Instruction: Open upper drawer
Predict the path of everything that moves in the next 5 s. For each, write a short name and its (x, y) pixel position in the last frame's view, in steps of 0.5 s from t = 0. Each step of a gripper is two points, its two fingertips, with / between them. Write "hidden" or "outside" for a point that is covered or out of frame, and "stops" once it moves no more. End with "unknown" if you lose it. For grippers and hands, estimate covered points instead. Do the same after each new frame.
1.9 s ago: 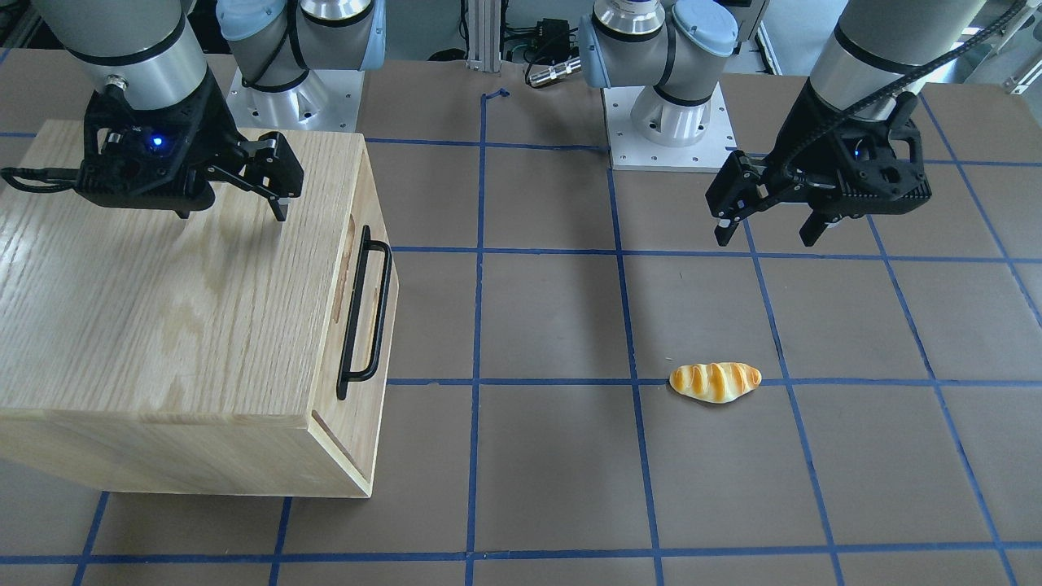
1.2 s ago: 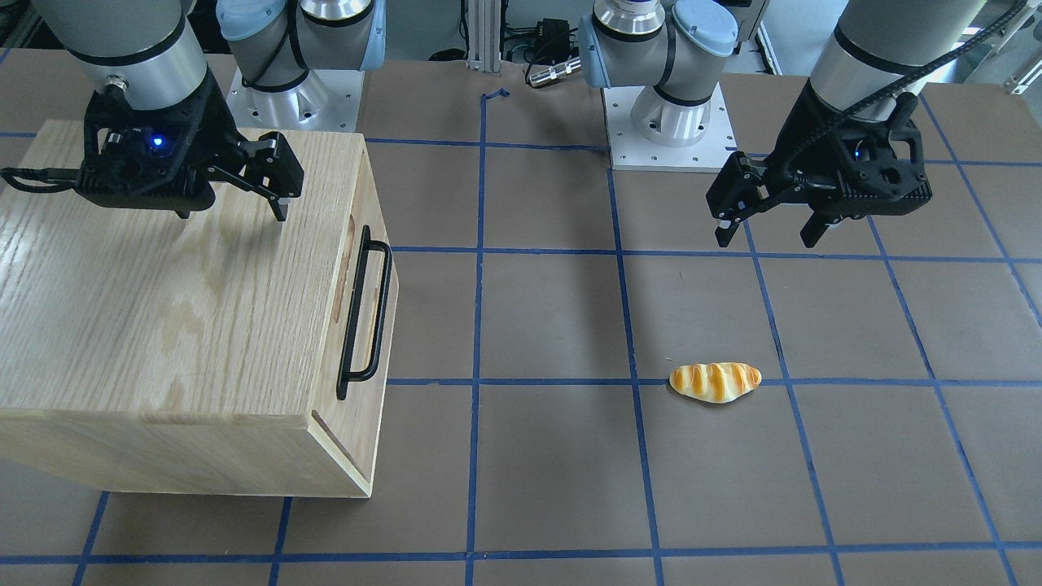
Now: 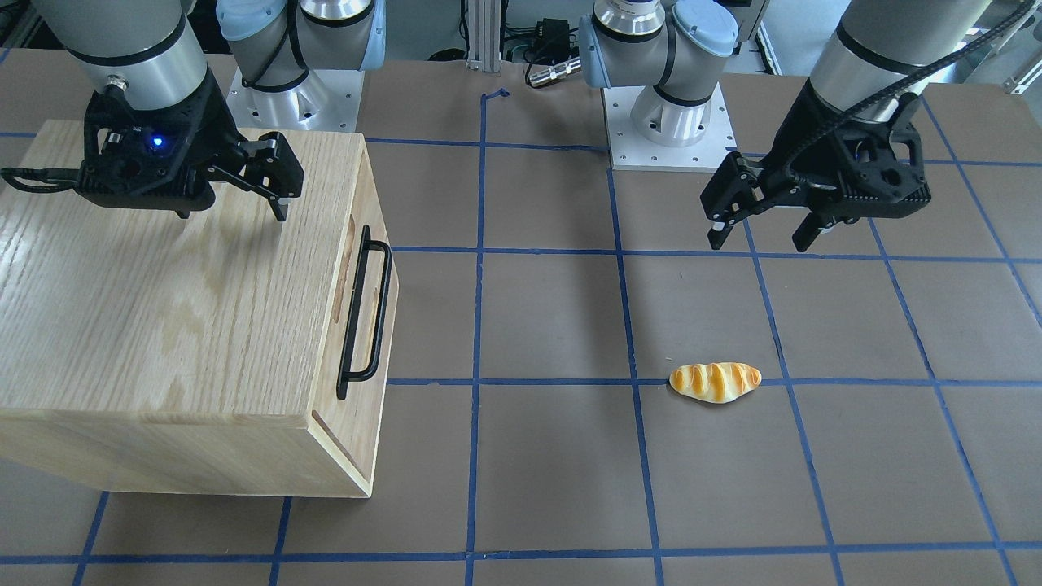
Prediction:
robot's left gripper: (795, 246)/(717, 246) (698, 263)/(618, 259) (564, 281)/(485, 274) (492, 300)/(415, 292) (452, 311)/(376, 302) (440, 310)/(365, 302) (440, 314)/(366, 305) (443, 313)/(369, 306) (446, 315)/(373, 308) (465, 311)/(392, 306) (473, 306)/(399, 301)

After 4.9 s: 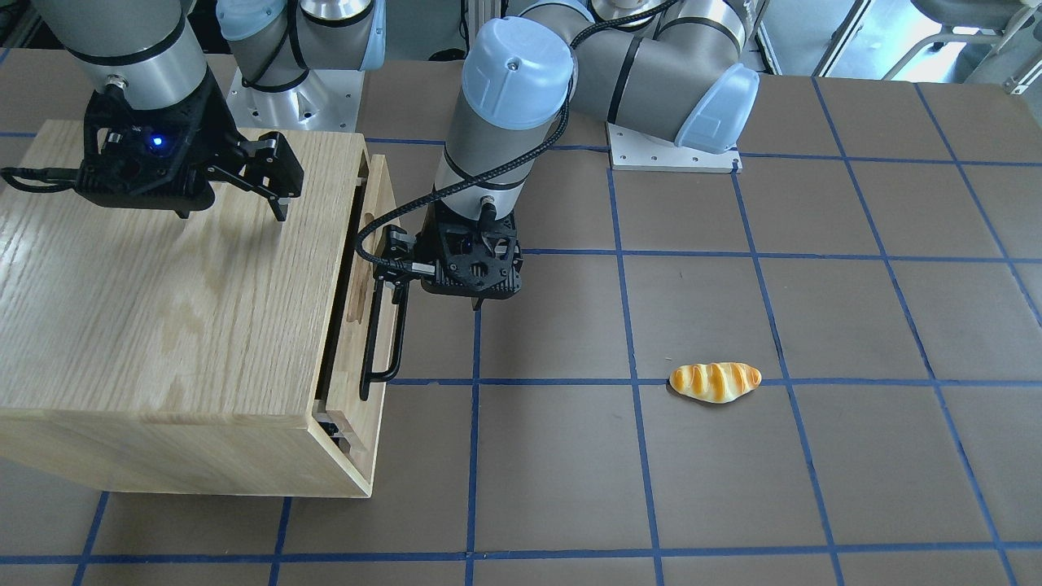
wooden upper drawer with black handle: (252, 306) (267, 306) (283, 306) (302, 306) (320, 306) (336, 307) (351, 307) stops
robot's left gripper: (472, 306)/(398, 302) (482, 305)/(408, 303) (501, 309)/(427, 308) (520, 307)/(447, 309) (535, 304)/(463, 308) (561, 302)/(488, 305) (584, 300)/(512, 303) (601, 298)/(529, 303) (578, 296)/(505, 299) stops

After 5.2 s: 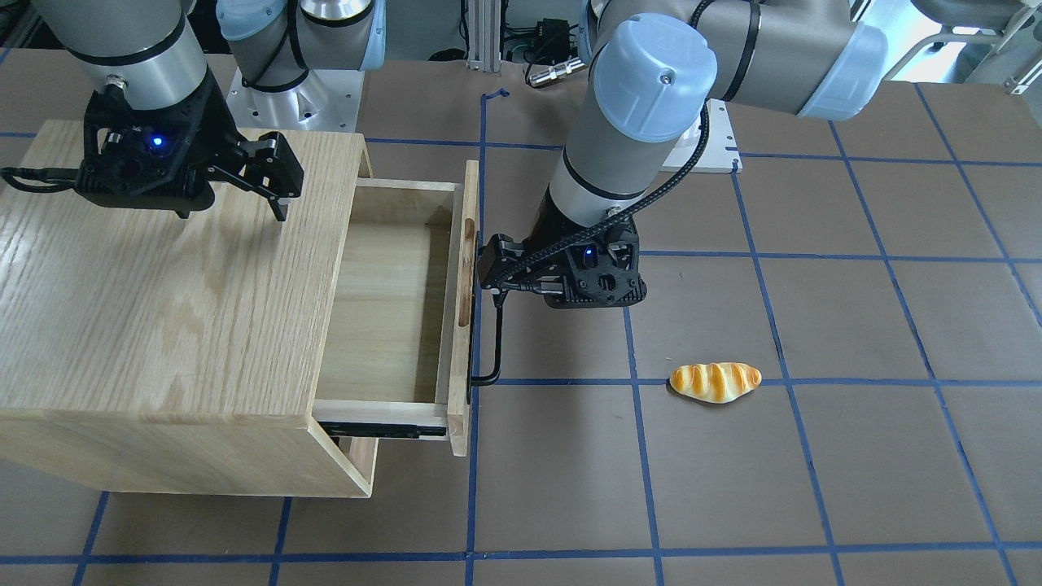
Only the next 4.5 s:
wooden upper drawer with black handle: (355, 308) (355, 308) (356, 308) (362, 308) (369, 308) (376, 308) stops
robot's left gripper: (570, 302)/(498, 306) (559, 313)/(488, 315) (562, 317)/(491, 318) (571, 318)/(500, 321) (579, 318)/(507, 322) (589, 320)/(517, 325) (603, 302)/(529, 308) (668, 270)/(589, 279) (798, 252)/(717, 259) (816, 235)/(735, 241)

